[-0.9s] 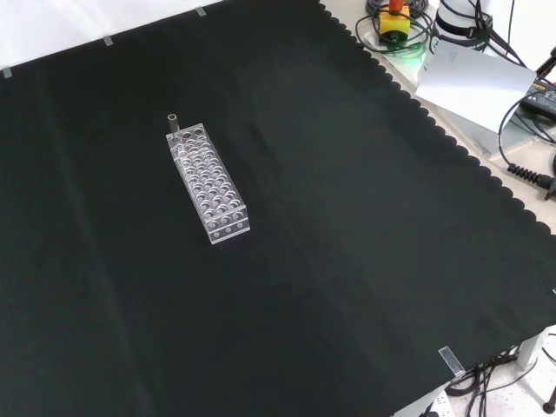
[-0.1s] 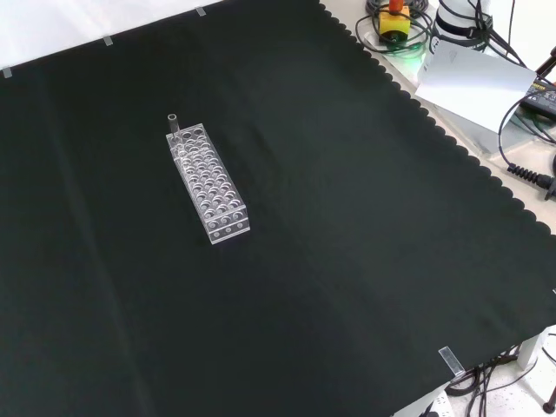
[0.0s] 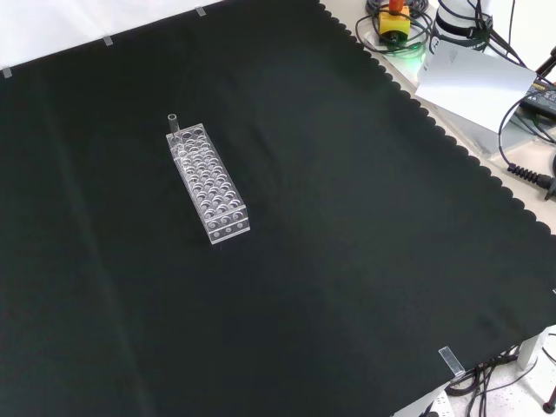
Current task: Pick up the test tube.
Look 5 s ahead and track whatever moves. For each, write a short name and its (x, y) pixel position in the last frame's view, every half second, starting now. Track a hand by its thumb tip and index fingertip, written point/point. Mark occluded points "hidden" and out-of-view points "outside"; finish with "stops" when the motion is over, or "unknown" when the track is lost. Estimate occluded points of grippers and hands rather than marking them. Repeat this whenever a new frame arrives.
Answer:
robot hand: outside outside outside (220, 56)/(152, 41) (210, 77)/(149, 67) (194, 97)/(141, 91) (185, 117)/(142, 116) (187, 129)/(149, 127) (187, 132)/(156, 131) (187, 136)/(161, 136) (190, 140)/(169, 138)

